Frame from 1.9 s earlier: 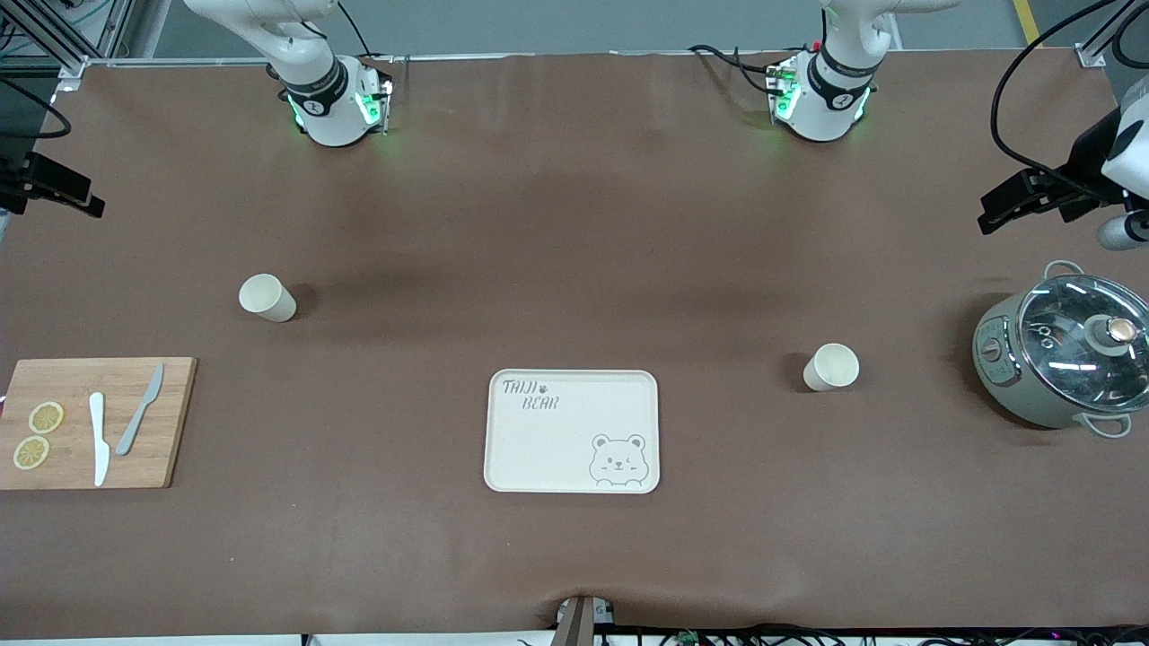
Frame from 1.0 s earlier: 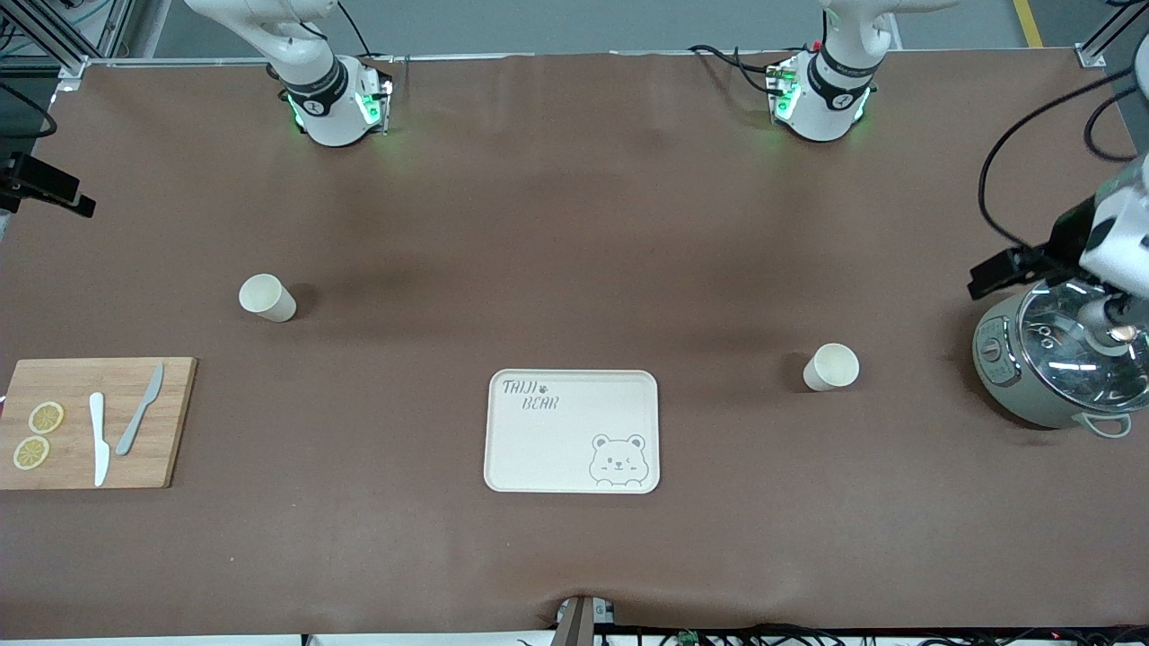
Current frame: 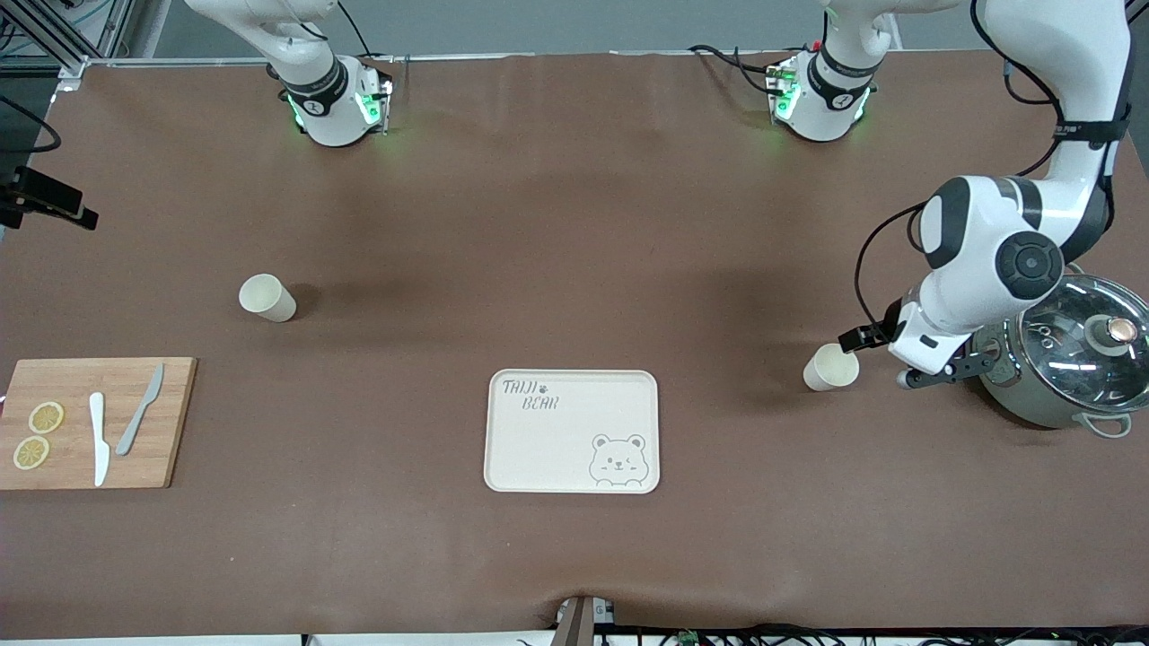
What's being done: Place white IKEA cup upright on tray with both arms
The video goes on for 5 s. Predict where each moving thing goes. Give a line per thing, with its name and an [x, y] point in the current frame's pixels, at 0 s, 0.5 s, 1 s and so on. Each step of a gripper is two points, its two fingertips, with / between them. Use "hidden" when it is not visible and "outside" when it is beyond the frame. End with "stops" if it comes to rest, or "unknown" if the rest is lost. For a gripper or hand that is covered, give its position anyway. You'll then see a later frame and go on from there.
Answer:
white cup: [267, 298] [267, 298] [267, 298] [267, 298] [267, 298] [267, 298] [269, 297] [271, 297] [268, 313] [269, 331] [344, 380]
white cup: [831, 368] [830, 368] [830, 368] [801, 378] [766, 390] [732, 401] [683, 400] [634, 397] stops
robot's left gripper: [847, 349]/[896, 337] [836, 353]/[884, 341] [827, 371]/[872, 361] [833, 366]/[846, 363] [831, 373]/[833, 373] [760, 399]/[762, 399] [663, 408]/[665, 408] [648, 398]/[650, 398] [629, 394]/[647, 388] [623, 413]/[670, 398] [674, 403]/[724, 384]
robot's right gripper: [23, 222]/[94, 223] [29, 237]/[99, 237] [78, 285]/[142, 285] [121, 312]/[179, 312] [176, 318]/[225, 322] [207, 293]/[253, 296] [225, 296]/[260, 298] [252, 296]/[253, 296] [239, 299]/[241, 299] [247, 329]/[248, 329] [329, 377]/[330, 378]

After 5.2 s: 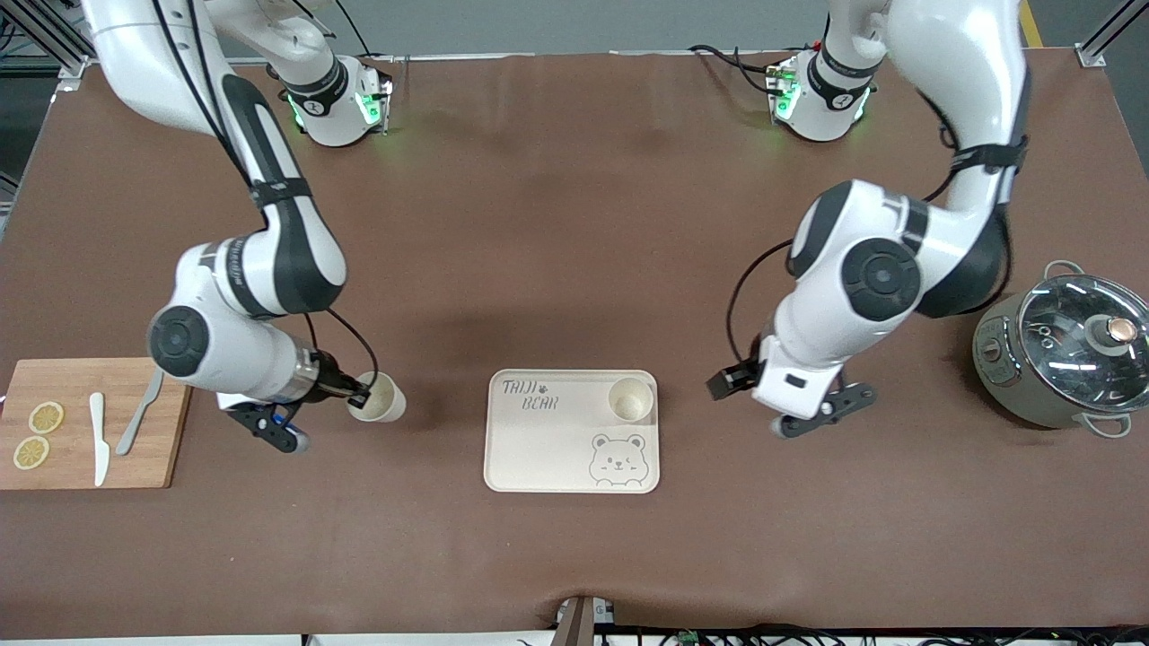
white cup: [377, 398] [462, 407] [496, 402] [513, 398] stops
robot's left gripper: [718, 392]/[771, 371] [839, 365]/[893, 333] [969, 323]/[1035, 292] [1051, 256]/[1126, 238] [1011, 250]/[1088, 237] [1006, 223]/[1085, 211] [976, 209]/[1054, 200] [954, 210]/[1029, 203] [958, 211]/[1033, 204] stops
robot's right gripper: [361, 389]/[363, 390] [451, 393]/[452, 394] [497, 388]/[498, 389] [504, 386]/[507, 390] [489, 375]/[512, 404] [451, 363]/[484, 404] [354, 338]/[393, 383] [237, 297]/[288, 332] [105, 265]/[172, 282] [51, 207]/[123, 214] [25, 209]/[100, 207]

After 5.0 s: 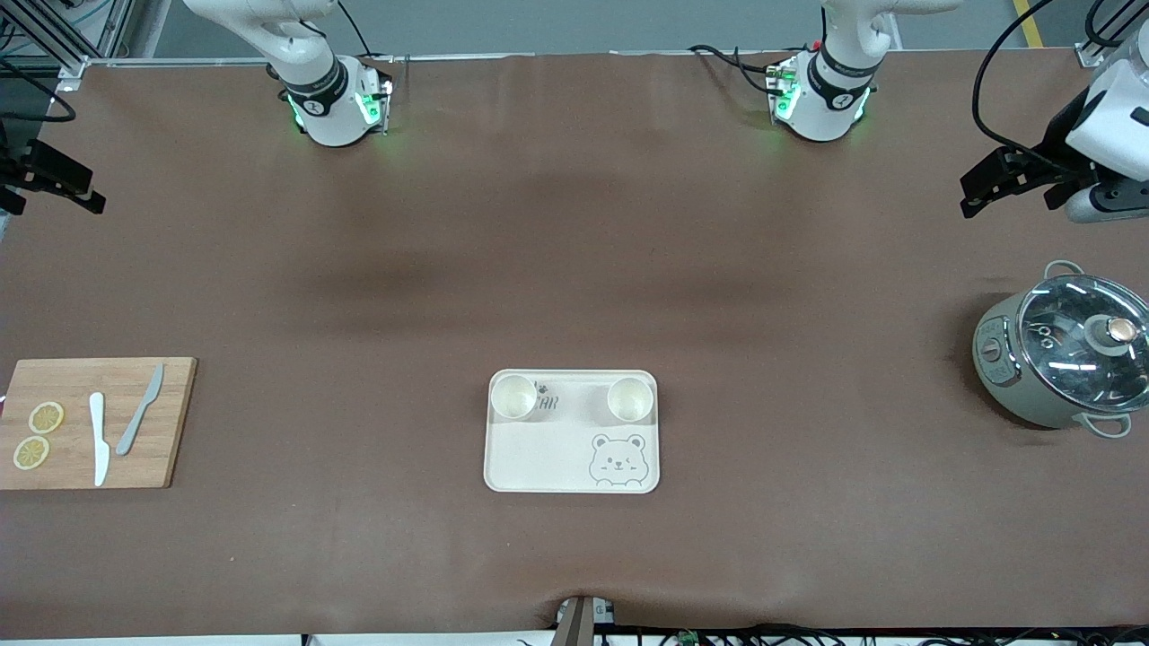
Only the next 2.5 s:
robot's left gripper: [965, 213]/[1041, 206] [966, 214]/[1041, 206] [976, 215]/[1052, 206] [980, 215]/[1057, 206] [994, 213]/[1071, 203] [988, 201]/[1065, 191]

